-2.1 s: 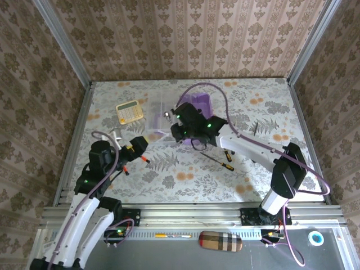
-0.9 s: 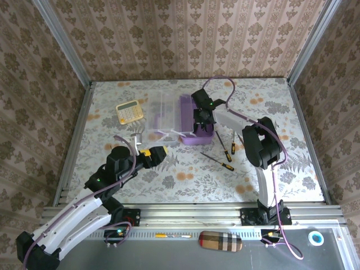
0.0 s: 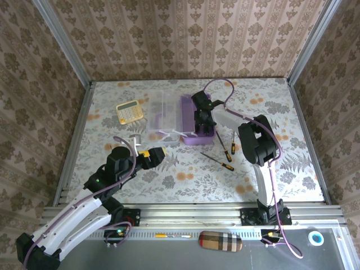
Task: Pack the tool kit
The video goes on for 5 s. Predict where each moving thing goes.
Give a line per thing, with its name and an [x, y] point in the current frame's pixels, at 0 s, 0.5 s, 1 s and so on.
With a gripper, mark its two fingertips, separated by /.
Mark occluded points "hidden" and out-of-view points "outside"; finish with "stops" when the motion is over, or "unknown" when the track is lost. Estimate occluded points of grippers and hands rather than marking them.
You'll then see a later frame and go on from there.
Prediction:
file with black and yellow handle: [224, 148] [224, 148] [224, 148] [224, 148] [224, 148] [224, 148] [224, 148] [224, 146] [224, 146] [219, 137] [213, 126]
robot's left gripper: [149, 152]/[163, 150] [147, 150]/[162, 148] [151, 161]/[166, 156] [147, 159]/[162, 153] [141, 163]/[156, 155] [143, 164]/[158, 157] [143, 163]/[158, 156] [143, 164]/[157, 157] [143, 164]/[158, 157] [141, 163]/[156, 156] [127, 166]/[141, 156]
robot's right gripper: [201, 120]/[207, 121] [202, 106]/[208, 106] [219, 136]/[228, 137] [224, 144]/[231, 144] [224, 147]/[231, 147] [224, 151]/[231, 151] [223, 152]/[228, 152] [223, 151]/[226, 151] [222, 150]/[227, 151] [224, 149]/[226, 150] [223, 136]/[225, 136]

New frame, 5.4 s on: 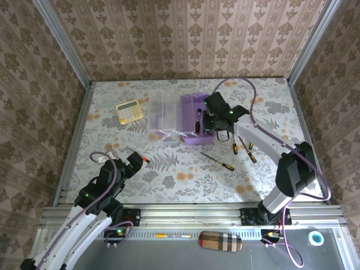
file with black and yellow handle: [209, 119] [195, 116] [182, 113] [178, 113] stops
robot's left gripper: [124, 168]/[138, 157] [122, 170]/[137, 159] [122, 171]/[136, 159] [122, 171]/[136, 159] [123, 170]/[137, 158] [128, 168]/[142, 157] [136, 162]/[150, 152] [149, 161]/[163, 153] [157, 164]/[172, 157] [166, 164]/[181, 158] [166, 160]/[181, 155]
robot's right gripper: [208, 124]/[210, 124] [182, 116]/[184, 117] [179, 117]/[181, 118] [177, 116]/[181, 118] [176, 114]/[180, 115] [200, 115]/[208, 117] [226, 134]/[238, 137] [231, 141]/[239, 142] [232, 143]/[240, 144] [234, 146]/[239, 146] [234, 145]/[237, 146]

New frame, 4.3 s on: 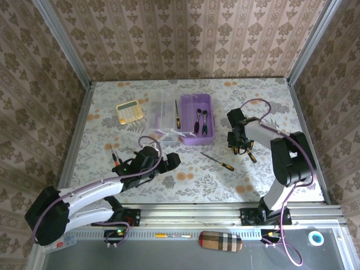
file with black and yellow handle: [234, 142] [234, 141] [234, 139] [232, 134] [220, 123] [192, 111] [183, 114] [181, 114] stops
robot's left gripper: [163, 164]/[178, 159] [166, 162]/[182, 156] [165, 159]/[180, 154] [162, 159]/[177, 153] [138, 159]/[154, 151] [124, 165]/[139, 154] [127, 166]/[142, 156] [128, 166]/[143, 155] [128, 166]/[144, 155] [129, 166]/[145, 156] [142, 161]/[157, 153]
robot's right gripper: [233, 145]/[240, 146] [235, 146]/[238, 146] [233, 143]/[236, 144] [232, 140]/[234, 140] [224, 131]/[227, 131] [193, 120]/[196, 120] [183, 120]/[186, 120] [182, 120]/[184, 120] [178, 120]/[183, 120] [179, 117]/[184, 117] [202, 128]/[212, 128]

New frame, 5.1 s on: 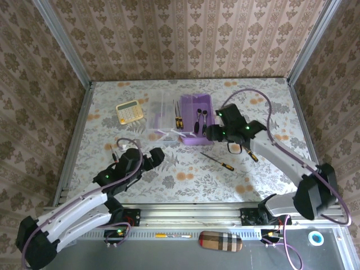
file with black and yellow handle: [219, 162] [219, 162] [219, 161] [220, 161] [220, 160] [221, 154] [221, 147] [209, 131] [191, 117] [184, 114] [184, 114]
robot's left gripper: [145, 160]/[161, 152] [161, 161]/[177, 155] [160, 159]/[176, 153] [160, 158]/[175, 152] [156, 158]/[172, 152] [154, 158]/[169, 152] [149, 158]/[164, 152] [130, 162]/[145, 153] [125, 167]/[141, 157] stops
robot's right gripper: [209, 133]/[220, 132] [221, 159]/[231, 159] [216, 168]/[225, 167] [216, 167]/[223, 167] [220, 167]/[223, 166] [220, 161]/[223, 161] [223, 158]/[226, 158] [210, 138]/[213, 138] [188, 121]/[191, 121] [182, 119]/[184, 119] [183, 119]/[186, 119]

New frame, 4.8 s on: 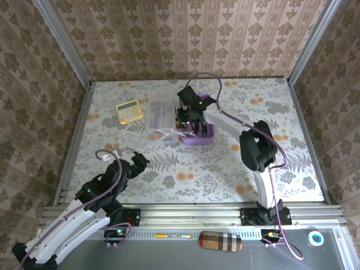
file with black and yellow handle: hidden hidden hidden hidden hidden [254, 137] [254, 137] [254, 137] [254, 136] [231, 125] [207, 115]
robot's left gripper: [125, 167]/[141, 157] [125, 167]/[141, 157] [125, 167]/[141, 157] [125, 167]/[142, 157] [137, 161]/[153, 153] [164, 160]/[180, 157] [170, 159]/[187, 157] [169, 158]/[186, 156] [164, 155]/[180, 152] [154, 156]/[171, 152] [131, 162]/[146, 153]
robot's right gripper: [182, 119]/[185, 118] [183, 119]/[186, 119] [183, 118]/[188, 118] [182, 114]/[188, 114] [216, 116]/[224, 117] [251, 140]/[259, 144] [251, 142]/[258, 145] [249, 144]/[253, 146] [251, 142]/[253, 143] [250, 139]/[252, 140] [220, 125]/[222, 125]

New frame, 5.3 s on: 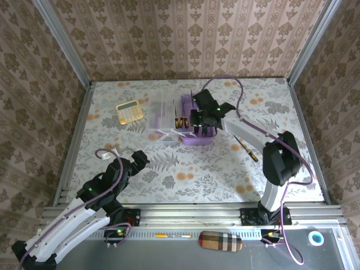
file with black and yellow handle: [193, 109] [188, 113] stops
robot's left gripper: [126, 164]/[141, 154] [126, 165]/[141, 155] [126, 165]/[142, 155] [126, 165]/[142, 155] [129, 164]/[145, 155] [154, 160]/[170, 154] [165, 157]/[181, 153] [161, 157]/[177, 152] [159, 157]/[174, 152] stops
robot's right gripper: [194, 119]/[197, 119] [188, 121]/[191, 121] [188, 121]/[191, 121] [187, 121]/[193, 121] [195, 120]/[202, 119] [245, 147]/[258, 152] [242, 150]/[254, 155] [238, 150]/[247, 154] [239, 150]/[247, 153] stops

